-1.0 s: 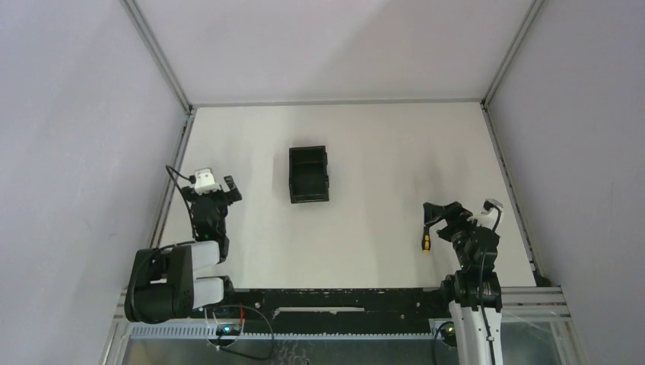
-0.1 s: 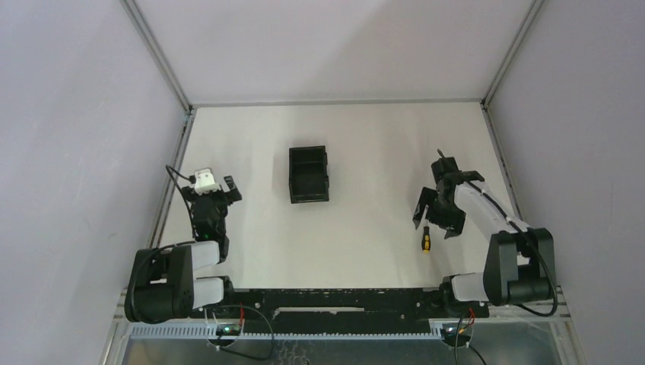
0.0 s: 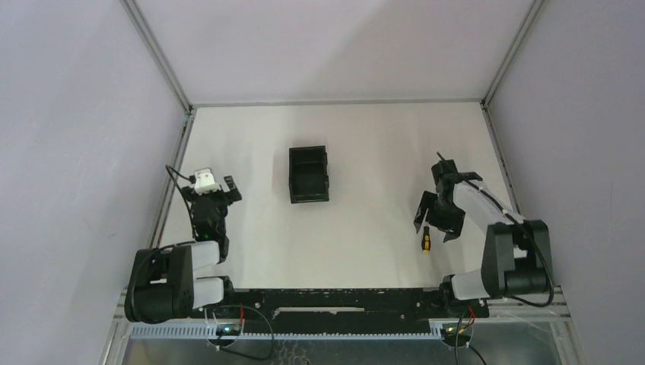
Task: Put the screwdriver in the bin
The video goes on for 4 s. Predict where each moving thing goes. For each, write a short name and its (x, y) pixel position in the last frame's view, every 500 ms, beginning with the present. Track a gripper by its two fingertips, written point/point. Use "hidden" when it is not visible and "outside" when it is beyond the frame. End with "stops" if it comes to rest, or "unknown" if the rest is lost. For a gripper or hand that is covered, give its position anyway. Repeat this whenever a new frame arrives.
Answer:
yellow and black screwdriver: (426, 235) (427, 221) (429, 163) (395, 157) (321, 168) (305, 178) stops
right gripper: (417, 232)/(444, 241) (422, 223)/(430, 225) (425, 165)/(433, 167) (391, 160)/(399, 160) (319, 172)/(326, 170) (303, 183)/(311, 179) (321, 183)/(335, 179) (351, 176)/(370, 175) (380, 174)/(400, 175)

